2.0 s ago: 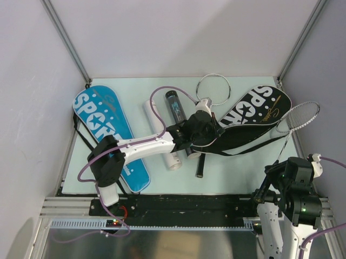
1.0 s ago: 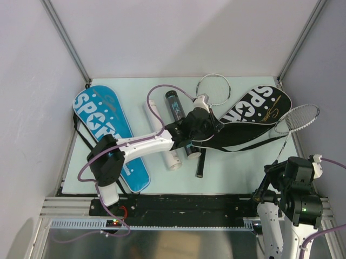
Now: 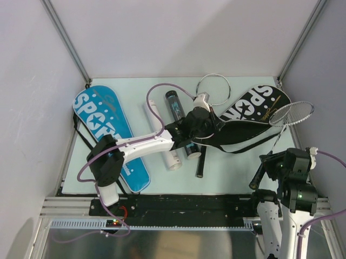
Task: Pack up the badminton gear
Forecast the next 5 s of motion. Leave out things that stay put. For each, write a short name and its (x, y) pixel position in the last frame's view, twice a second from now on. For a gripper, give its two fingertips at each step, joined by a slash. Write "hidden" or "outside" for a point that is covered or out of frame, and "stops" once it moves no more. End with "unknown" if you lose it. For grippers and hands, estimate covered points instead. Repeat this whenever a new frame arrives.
black racket bag: (248, 117) (248, 117) (250, 112) (249, 111) (248, 110) (247, 108) (247, 107) (247, 108) (247, 110) (242, 113) (238, 114)
badminton racket with black grip: (279, 137) (279, 132) (286, 139) (284, 140) (277, 143) (275, 143) (276, 145) (272, 145) (267, 142) (257, 135) (247, 129)
robot's left gripper: (224, 123)/(224, 123) (226, 129)/(226, 129) (221, 114)/(221, 114) (221, 112)/(221, 112) (222, 111)/(222, 111) (223, 112)/(223, 112) (223, 112)/(223, 112) (224, 113)/(224, 113) (227, 119)/(227, 119) (230, 130)/(230, 130) (232, 134)/(232, 134)
robot's right gripper: (262, 157)/(264, 161) (262, 152)/(265, 156) (271, 159)/(273, 163) (267, 161)/(269, 165) (259, 162)/(260, 166) (256, 161)/(257, 165) (260, 162)/(261, 167) (261, 162)/(262, 166) (254, 159)/(255, 163) (246, 151)/(247, 155) (236, 148)/(237, 151)

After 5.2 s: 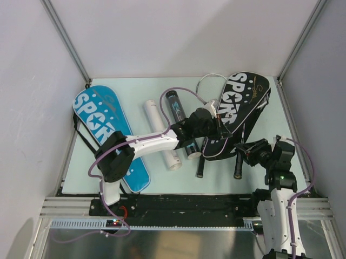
black racket bag: (238, 114) (239, 115) (240, 117) (241, 116) (248, 112) (255, 111) (252, 112) stops
badminton racket with black grip: (245, 127) (247, 122) (248, 118) (248, 117) hidden hidden (258, 114) (258, 115) (257, 116) hidden hidden
robot's left gripper: (232, 135)/(232, 135) (230, 140)/(230, 140) (234, 139)/(234, 139) (232, 139)/(232, 139) (243, 152)/(243, 152) (231, 143)/(232, 143) (217, 133)/(224, 136) (220, 142)/(227, 147) (224, 146)/(224, 146) (228, 145)/(228, 145) (232, 145)/(232, 145)
robot's right gripper: (235, 145)/(236, 148) (236, 138)/(237, 141) (237, 132)/(237, 135) (236, 129)/(236, 132) (240, 124)/(241, 127) (242, 125)/(243, 128) (242, 124)/(243, 128) (243, 125)/(244, 128) (245, 132)/(246, 137) (238, 128)/(239, 131) (237, 123)/(239, 132)

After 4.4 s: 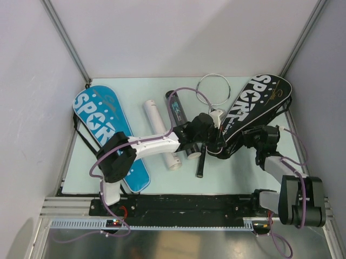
black racket bag: (251, 113) (252, 114) (252, 114) (251, 116) (251, 120) (250, 123) (249, 125) (249, 124) (248, 123) (247, 123) (245, 120)
badminton racket with black grip: (209, 120) (209, 120) (209, 120) (209, 120) (209, 120) (210, 120) (210, 120) (212, 119) (221, 109) (233, 97) (249, 104)
robot's left gripper: (227, 145)/(227, 145) (232, 145)/(232, 145) (231, 143)/(231, 143) (224, 149)/(224, 149) (223, 160)/(223, 160) (223, 163)/(223, 163) (223, 163)/(223, 163) (221, 162)/(221, 162) (222, 157)/(222, 157) (219, 157)/(219, 157) (215, 153)/(215, 153)
robot's right gripper: (240, 128)/(240, 132) (236, 123)/(237, 131) (245, 135)/(249, 147) (236, 126)/(243, 134) (217, 123)/(224, 129) (205, 128)/(212, 132) (204, 135)/(210, 137) (209, 132)/(209, 132) (213, 118)/(213, 118) (226, 103)/(226, 103) (248, 107)/(248, 107)

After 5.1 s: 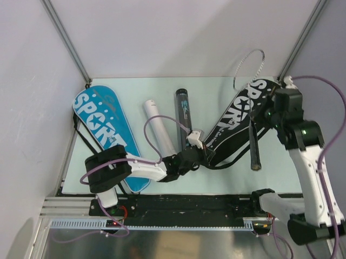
black racket bag: (245, 120) (246, 114) (247, 111) (246, 111) (244, 112) (242, 113) (242, 113) (242, 117) (243, 119) (244, 118) (240, 118)
badminton racket with black grip: (251, 107) (268, 133) (272, 147) (266, 144) (261, 140) (252, 138) (247, 136) (247, 128) (249, 124) hidden hidden
black shuttlecock tube: (185, 124) (185, 124) (188, 123) (193, 123) stops
robot's left gripper: (215, 151)/(215, 151) (211, 136)/(211, 136) (211, 134)/(211, 134) (212, 133)/(212, 133) (216, 136)/(216, 136) (219, 137)/(219, 137) (222, 140)/(222, 140) (222, 147)/(222, 147) (223, 151)/(223, 151) (225, 150)/(225, 150) (226, 150)/(226, 150)
robot's right gripper: (252, 114)/(252, 114) (270, 153)/(270, 153) (267, 159)/(267, 159) (263, 153)/(263, 153) (256, 150)/(256, 150) (248, 146)/(248, 146) (243, 145)/(243, 145) (243, 137)/(243, 137) (246, 128)/(246, 128) (239, 123)/(239, 123) (239, 119)/(242, 124)

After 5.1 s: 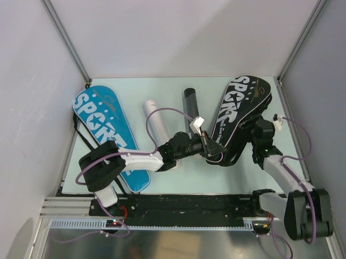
robot's left gripper: (226, 149)/(226, 149) (226, 150)/(226, 150) (225, 150)/(225, 150) (224, 156)/(224, 156) (221, 162)/(222, 162) (217, 158)/(220, 159) (200, 135)/(206, 137) (196, 151)/(202, 159) (207, 165)/(212, 179) (215, 158)/(221, 170) (216, 159)/(219, 165)
robot's right gripper: (240, 119)/(245, 127) (244, 130)/(251, 143) (243, 133)/(249, 147) (237, 141)/(243, 155) (236, 144)/(241, 157) (230, 146)/(236, 156) (233, 148)/(233, 149) (239, 139)/(239, 139) stops

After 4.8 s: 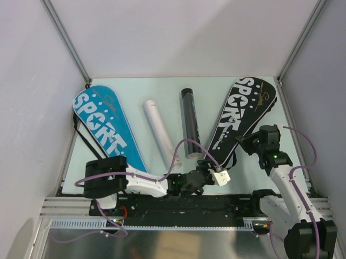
black racket bag: (242, 121) (244, 120) (246, 119) (246, 114) (242, 110) (237, 110) (234, 110) (233, 110) stops
robot's left gripper: (215, 158)/(220, 168) (213, 156)/(218, 164) (213, 157)/(213, 159) (206, 149)/(206, 149) (198, 144)/(198, 144) (190, 143)/(190, 143) (184, 141)/(184, 141) stops
robot's right gripper: (238, 138)/(238, 138) (240, 138)/(240, 138) (240, 137)/(240, 137) (243, 132)/(248, 141) (264, 113)/(270, 120) (281, 100)/(286, 105) (276, 94)/(282, 99) (256, 100)/(261, 106) (257, 101)/(263, 108) (239, 120)/(243, 126) (239, 119)/(243, 124)

